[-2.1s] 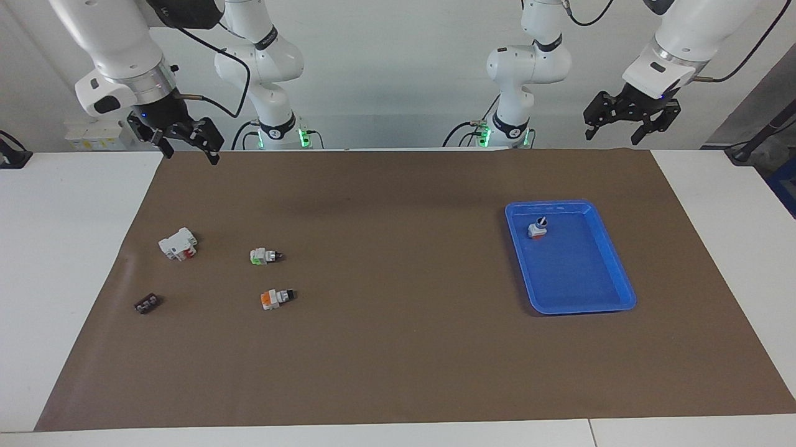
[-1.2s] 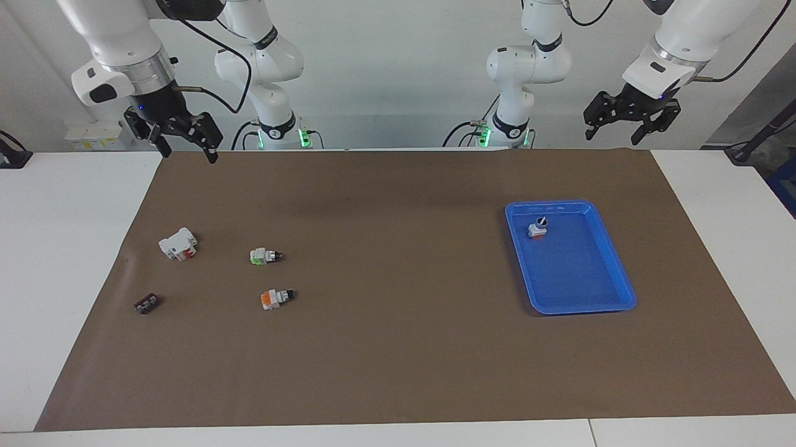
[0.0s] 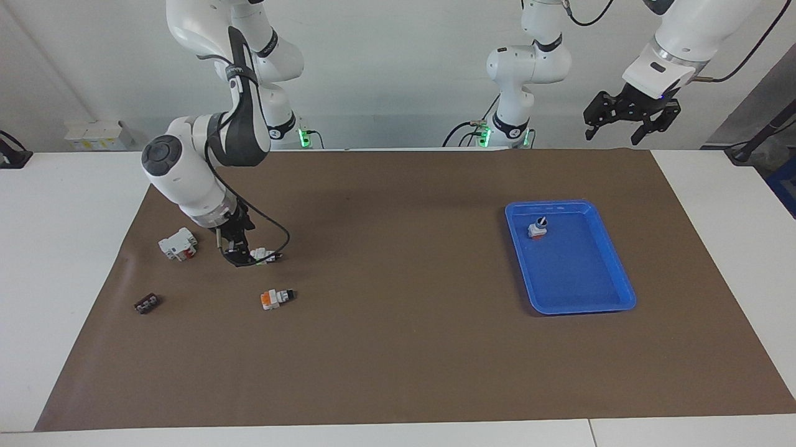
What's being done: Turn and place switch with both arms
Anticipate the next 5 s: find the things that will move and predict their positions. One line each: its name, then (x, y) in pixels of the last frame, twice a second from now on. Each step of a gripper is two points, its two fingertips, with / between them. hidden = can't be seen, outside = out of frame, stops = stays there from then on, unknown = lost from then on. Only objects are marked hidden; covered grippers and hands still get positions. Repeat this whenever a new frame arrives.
white selector switch with green base: (265, 256) (265, 256) (265, 256) (267, 253) (276, 236) (318, 200) (382, 158) (453, 147) (475, 152) (483, 156) (489, 157)
robot's left gripper: (591, 137)/(634, 141) (591, 137)/(634, 141) (591, 137)/(634, 141) (591, 137)/(634, 141) (591, 137)/(634, 141) (591, 137)/(634, 141) (591, 137)/(634, 141) (588, 134)/(630, 137) (572, 127)/(612, 130) (546, 130)/(566, 125) (546, 140)/(542, 125)
robot's right gripper: (252, 231)/(253, 263) (266, 240)/(263, 270) (261, 242)/(259, 271) (262, 251)/(261, 266) (271, 244)/(270, 255) (314, 189)/(315, 201) (383, 159)/(384, 170) (451, 153)/(451, 163) (472, 157)/(472, 167) (477, 164)/(477, 175) (484, 160)/(484, 171)

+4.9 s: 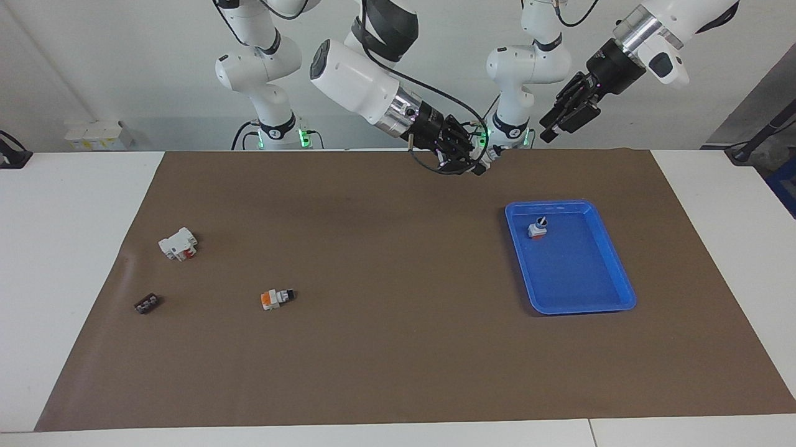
robot's left gripper: (546, 138)/(545, 125) (553, 154)/(536, 134) (544, 166)/(524, 143) (516, 161)/(497, 137) (508, 159)/(493, 137) (502, 157)/(491, 141) (501, 155)/(493, 144) (498, 157)/(491, 146) (495, 159)/(490, 151) stops

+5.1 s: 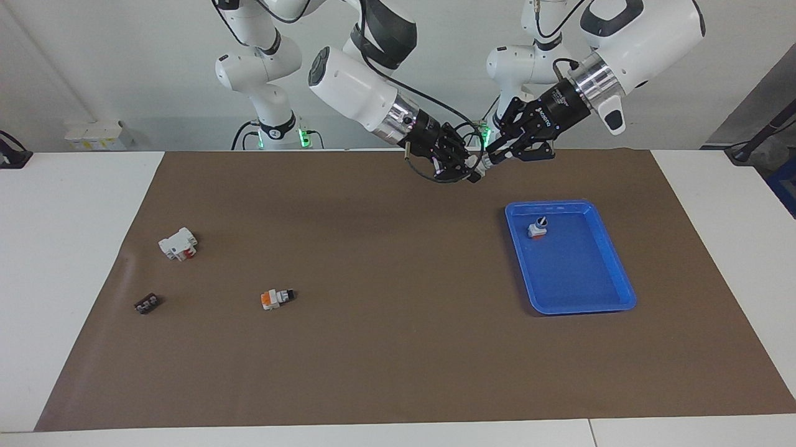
robot's right gripper: (478, 168)/(479, 179) (478, 168)/(478, 179) (478, 168)/(478, 179) (477, 167)/(478, 178) (474, 164)/(474, 175) (471, 166)/(472, 177) (471, 167)/(472, 178) (472, 168)/(472, 179) (471, 169)/(472, 180) (472, 169)/(472, 180) (459, 143)/(462, 170)

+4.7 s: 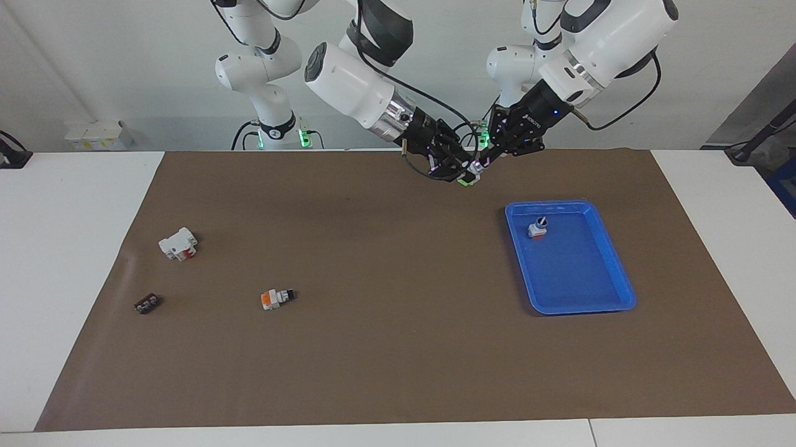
white selector switch with green base: (473, 173) (492, 185) (541, 211) (559, 237) (578, 241) (575, 236) stops
robot's left gripper: (484, 157)/(488, 160) (500, 170)/(504, 172) (549, 193)/(553, 194) (568, 226)/(573, 227) (590, 232)/(594, 232) (580, 223)/(589, 223) (579, 214)/(614, 215) (583, 187)/(626, 190) (596, 167)/(643, 171) stops
robot's right gripper: (472, 164)/(473, 179) (432, 136)/(439, 163) (341, 147)/(367, 161) (220, 181)/(262, 188) (206, 179)/(249, 185) (201, 180)/(245, 185) (178, 177)/(222, 182) (177, 175)/(222, 179) (180, 174)/(225, 178) (186, 173)/(231, 176) (186, 168)/(230, 172)

